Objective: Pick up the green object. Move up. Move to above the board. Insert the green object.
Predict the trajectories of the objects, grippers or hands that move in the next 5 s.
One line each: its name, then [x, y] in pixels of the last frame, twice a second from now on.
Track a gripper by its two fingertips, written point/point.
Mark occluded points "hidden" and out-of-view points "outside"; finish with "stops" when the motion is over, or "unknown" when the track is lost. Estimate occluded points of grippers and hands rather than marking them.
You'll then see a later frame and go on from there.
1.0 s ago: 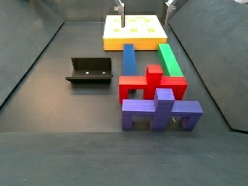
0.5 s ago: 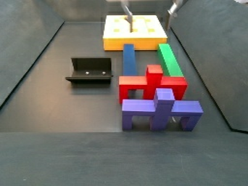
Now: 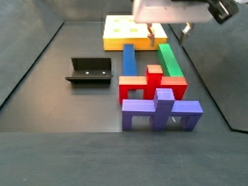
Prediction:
green bar block: [169, 64] [169, 64] [170, 65] [173, 66] [174, 67] [175, 66] [181, 46] [189, 26] hidden hidden hidden
gripper: [151, 45]/[178, 44] [156, 55]/[181, 55] [163, 64]/[178, 64] [165, 64]/[177, 64] [165, 65]/[177, 66] [167, 66]/[179, 66] [170, 52]/[183, 52] [183, 5]/[199, 5] outside outside outside

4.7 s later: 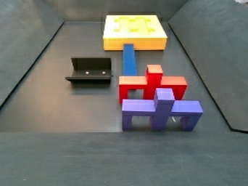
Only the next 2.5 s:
green bar block: hidden hidden hidden hidden [147, 10] [145, 17]
gripper: outside outside outside outside [140, 9]/[150, 9] [139, 16]/[148, 16]

